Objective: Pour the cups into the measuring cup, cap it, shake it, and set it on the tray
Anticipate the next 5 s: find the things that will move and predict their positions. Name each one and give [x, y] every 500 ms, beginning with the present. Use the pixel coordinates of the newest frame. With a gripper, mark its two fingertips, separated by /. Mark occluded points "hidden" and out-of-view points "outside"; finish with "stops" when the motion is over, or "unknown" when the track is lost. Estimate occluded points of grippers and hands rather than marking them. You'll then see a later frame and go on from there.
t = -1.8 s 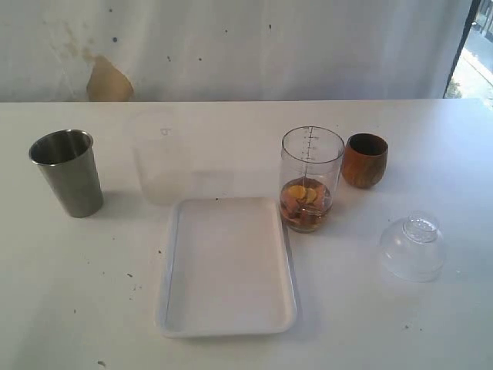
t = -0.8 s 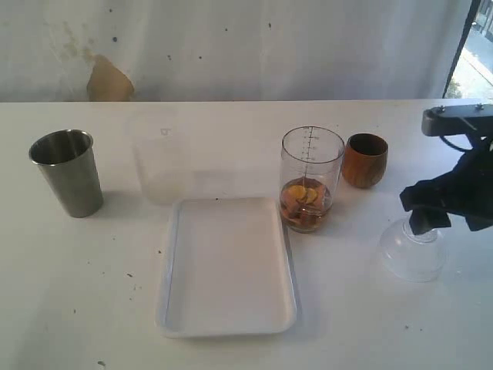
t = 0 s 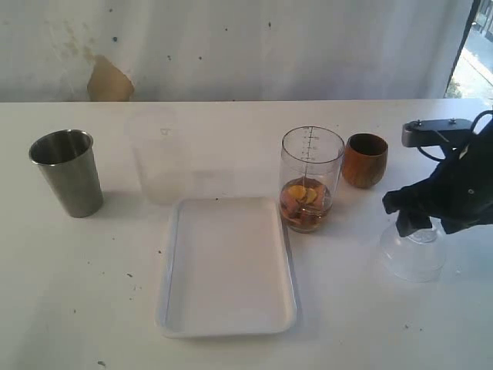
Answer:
clear dome lid: [413, 247] [409, 251] [413, 189] [389, 111] [328, 100] [318, 124] [316, 127] [315, 131] stops
robot's right gripper: [401, 230]/[442, 227] [406, 234]/[436, 231] [413, 178]/[445, 175] [386, 72]/[419, 70] [318, 94]/[349, 90] [313, 109]/[342, 105] [311, 115]/[341, 112] [310, 118]/[339, 115] [304, 120]/[338, 115] [314, 63]/[341, 59] [315, 96]/[315, 96]

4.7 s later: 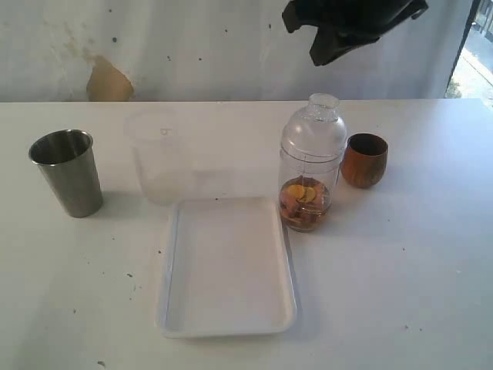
robot's right gripper: [317, 59]/[317, 59] [314, 98]/[314, 98] [314, 113]/[314, 113] [313, 92]/[313, 92] [312, 112]/[312, 112] [320, 84]/[320, 84] [316, 109]/[317, 109] [314, 95]/[315, 95] [296, 31]/[365, 14] [279, 47]/[344, 24] [310, 109]/[380, 79]

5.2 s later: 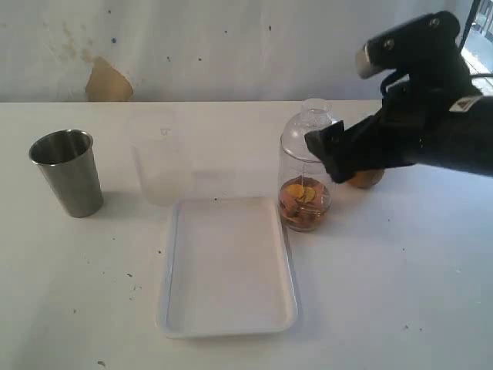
clear dome lid: [312, 133] [312, 133] [312, 133] [312, 133] [312, 133] [311, 132] [308, 130] [307, 123] [308, 109] [298, 85] [288, 60]
clear measuring cup: [310, 180] [310, 180] [310, 180] [310, 180] [310, 180] [308, 179] [305, 179] [303, 173] [303, 160] [295, 143] [287, 125]
robot's right gripper: [309, 144]/[379, 111] [288, 192]/[354, 159] [279, 179]/[345, 158] [275, 181]/[339, 166] [273, 173]/[334, 166] [273, 167]/[335, 161] [264, 171]/[325, 160] [268, 172]/[319, 161] [267, 149]/[320, 138] [253, 93]/[310, 86] [244, 112]/[300, 92]

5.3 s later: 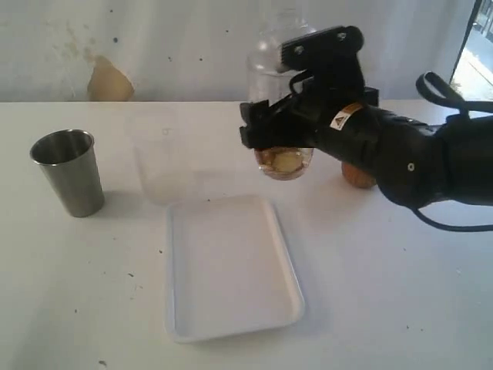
clear dome lid: [282, 45] [278, 29] [288, 21] [246, 50] [229, 41] [221, 55] [210, 65] [198, 74] [198, 76] stops
clear measuring cup: [282, 115] [276, 99] [284, 89] [267, 105] [257, 84] [253, 87] [249, 86] [245, 85] [246, 83] [247, 76] [247, 66]
robot's right gripper: [249, 107]/[306, 92] [228, 95]/[287, 76] [249, 79]/[306, 72] [233, 105]/[275, 73] [226, 90]/[261, 51] [226, 100]/[254, 55] [220, 107]/[237, 56] [221, 99]/[226, 46] [223, 104]/[228, 51] [225, 108]/[227, 56] [228, 92]/[218, 41]

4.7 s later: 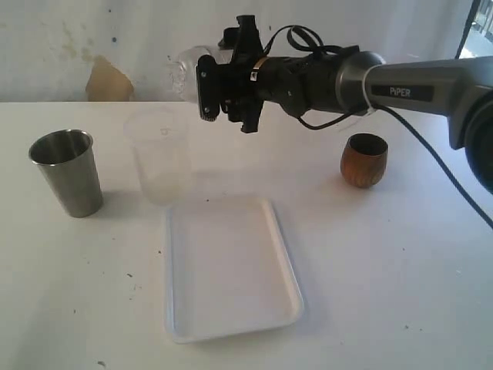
clear dome lid: [195, 75] [194, 79] [190, 75] [188, 72] [188, 71] [186, 68] [186, 66] [186, 69] [190, 73] [190, 68] [190, 64]
clear measuring cup: [248, 72] [246, 62] [240, 49] [237, 45] [235, 42] [233, 37] [233, 35] [233, 39] [232, 38] [232, 34] [231, 29]
robot's right gripper: [225, 96]/[223, 43] [230, 91]/[216, 41] [228, 79]/[211, 29] [225, 73]/[205, 25] [225, 67]/[202, 20] [224, 59]/[200, 13] [224, 59]/[201, 12] [222, 67]/[204, 20] [224, 66]/[201, 23] [224, 58]/[200, 16] [224, 51]/[199, 9]

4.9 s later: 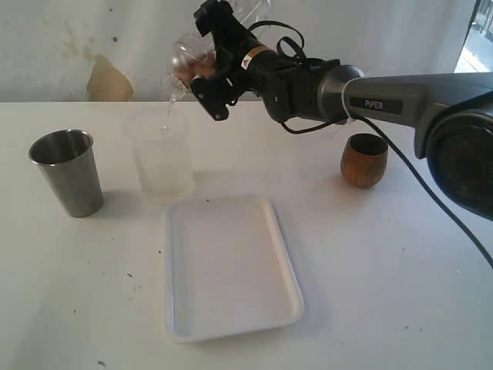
clear dome lid: [190, 66] [189, 57] [189, 55] [189, 54] [189, 54] [189, 53] [189, 53] [189, 52] [190, 49] [193, 37] [198, 15]
clear measuring cup: [231, 30] [230, 22] [230, 20] [230, 19] [230, 19] [230, 19] [230, 19] [230, 18] [233, 17] [241, 14] [247, 10]
robot's right gripper: [224, 53]/[200, 11] [224, 42]/outside [223, 39]/outside [223, 39]/outside [223, 39]/outside [224, 39]/outside [224, 39]/outside [223, 39]/outside [226, 40]/outside [224, 42]/outside [225, 36]/outside

